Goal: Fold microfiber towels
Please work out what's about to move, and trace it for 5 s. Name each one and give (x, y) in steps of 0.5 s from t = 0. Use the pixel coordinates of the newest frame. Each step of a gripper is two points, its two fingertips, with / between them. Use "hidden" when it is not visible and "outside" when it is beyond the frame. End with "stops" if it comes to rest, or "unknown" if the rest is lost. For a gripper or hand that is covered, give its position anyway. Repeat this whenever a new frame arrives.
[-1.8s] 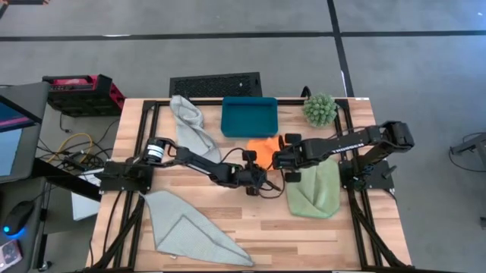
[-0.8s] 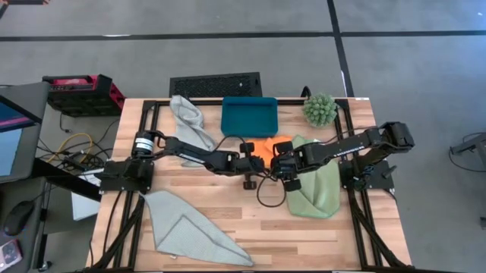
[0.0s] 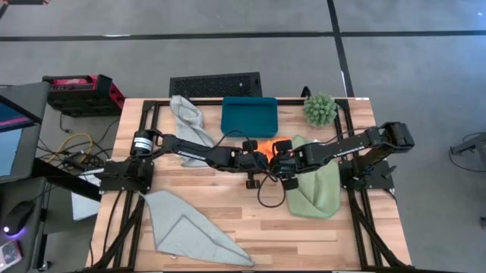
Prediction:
orange microfiber towel: (269, 152) (269, 152) (269, 152) (269, 154) (267, 156) (265, 159) (263, 159) (259, 152) (256, 145) (253, 138) (251, 135)
robot's left gripper: (263, 165)/(263, 165) (264, 164)/(264, 164) (265, 163)/(265, 163) (265, 163)/(265, 163) (265, 162)/(265, 162) (260, 160)/(260, 160) (248, 156)/(248, 156) (240, 137)/(240, 137) (237, 124)/(237, 124) (234, 128)/(234, 128) (233, 125)/(233, 125)
robot's right gripper: (278, 169)/(276, 160) (277, 170)/(276, 160) (278, 170)/(276, 160) (278, 170)/(277, 160) (282, 168)/(281, 161) (283, 166)/(282, 163) (281, 162)/(281, 162) (275, 138)/(275, 137) (274, 138)/(274, 137) (274, 145)/(274, 144) (272, 141)/(272, 141)

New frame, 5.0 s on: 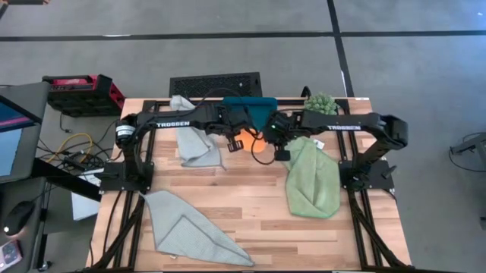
orange microfiber towel: (251, 135) (251, 132) (249, 128) (249, 124) (248, 120) (247, 118) stops
robot's left gripper: (233, 125)/(233, 125) (231, 117)/(231, 117) (230, 112)/(230, 112) (231, 108)/(231, 108) (231, 105)/(231, 105) (232, 107)/(232, 107) (228, 104)/(230, 108) (229, 96)/(233, 103) (231, 91)/(235, 98) (210, 117)/(215, 124) (198, 153)/(202, 161)
robot's right gripper: (272, 141)/(272, 141) (271, 130)/(271, 129) (268, 122)/(268, 121) (268, 119)/(268, 118) (267, 115)/(267, 114) (267, 114)/(268, 112) (267, 116)/(268, 109) (269, 114)/(272, 104) (276, 109)/(280, 98) (279, 126)/(282, 113) (279, 137)/(280, 124)

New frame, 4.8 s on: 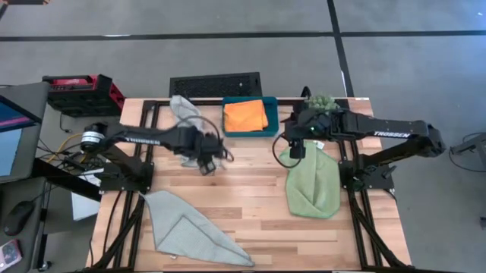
gray microfiber towel: (194, 136) (194, 136) (194, 136) (194, 136) (194, 136) (194, 136) (199, 138) (202, 143) stops
robot's left gripper: (203, 148)/(207, 155) (196, 152)/(200, 159) (193, 152)/(197, 160) (190, 152)/(194, 159) (190, 153)/(194, 161) (191, 155)/(191, 155) (195, 150)/(195, 150) (195, 156)/(195, 156) stops
robot's right gripper: (279, 136)/(280, 122) (279, 137)/(280, 123) (278, 136)/(280, 123) (278, 136)/(279, 123) (278, 136)/(279, 123) (278, 136)/(279, 123) (271, 147)/(271, 134) (250, 162)/(246, 150) (245, 169)/(242, 158) (241, 171)/(239, 160) (243, 169)/(241, 163)

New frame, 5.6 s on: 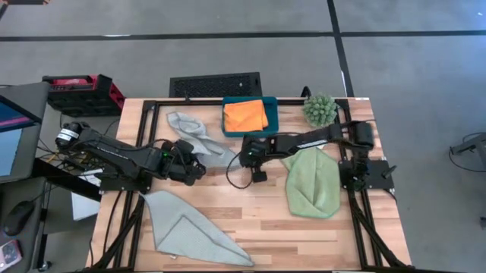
gray microfiber towel: (203, 143) (209, 136) (214, 130) (217, 127) (226, 127) (230, 136) (229, 152) (231, 167) (231, 177) stops
robot's left gripper: (196, 155)/(196, 155) (197, 132)/(197, 132) (186, 103)/(186, 103) (187, 95)/(187, 95) (199, 93)/(199, 93) (204, 113)/(204, 113) (205, 159)/(205, 159) (206, 199)/(206, 199) (207, 213)/(207, 214) (205, 210)/(207, 216) (218, 206)/(219, 212)
robot's right gripper: (245, 163)/(245, 163) (256, 131)/(256, 131) (275, 110)/(275, 110) (275, 104)/(275, 104) (285, 118)/(285, 118) (289, 138)/(289, 138) (284, 166)/(284, 166) (282, 194)/(282, 194) (278, 203)/(278, 203) stops

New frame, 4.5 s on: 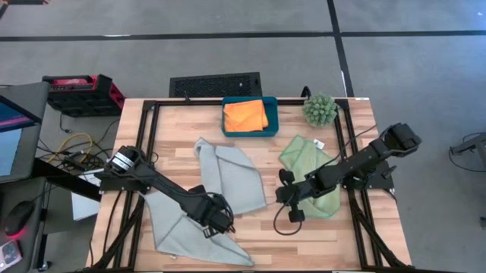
gray microfiber towel: (230, 179) (230, 179) (230, 179) (230, 179) (230, 179) (231, 170) (232, 155) (241, 133) (242, 149) (236, 167) (234, 180)
robot's left gripper: (205, 209)/(207, 215) (219, 207)/(220, 213) (220, 206)/(219, 212) (221, 208)/(221, 213) (222, 207)/(222, 207) (211, 177)/(211, 177) (202, 136)/(202, 136) (191, 100)/(191, 100) (203, 138)/(203, 138) (205, 184)/(205, 184) (201, 213)/(201, 213)
robot's right gripper: (277, 202)/(277, 202) (277, 202)/(277, 202) (277, 202)/(277, 202) (277, 202)/(277, 202) (277, 201)/(277, 201) (280, 175)/(280, 175) (289, 139)/(289, 139) (302, 110)/(302, 110) (299, 133)/(299, 133) (295, 177)/(295, 177) (294, 214)/(294, 213)

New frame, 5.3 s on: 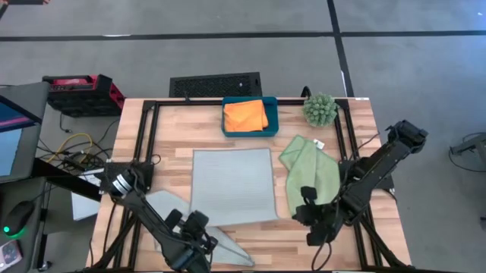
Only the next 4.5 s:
gray microfiber towel: (233, 187) (232, 186) (232, 180) (232, 172) stops
robot's left gripper: (197, 222)/(197, 222) (199, 210)/(199, 210) (198, 181)/(198, 181) (193, 163)/(193, 163) (195, 156)/(196, 156) (195, 151)/(199, 155) (193, 178)/(195, 183) (195, 193)/(196, 199) (193, 188)/(193, 193) (197, 181)/(198, 181)
robot's right gripper: (293, 219)/(293, 219) (283, 191)/(283, 191) (280, 169)/(280, 169) (281, 157)/(281, 157) (281, 152)/(282, 151) (281, 149)/(283, 144) (278, 164)/(279, 157) (275, 175)/(275, 168) stops

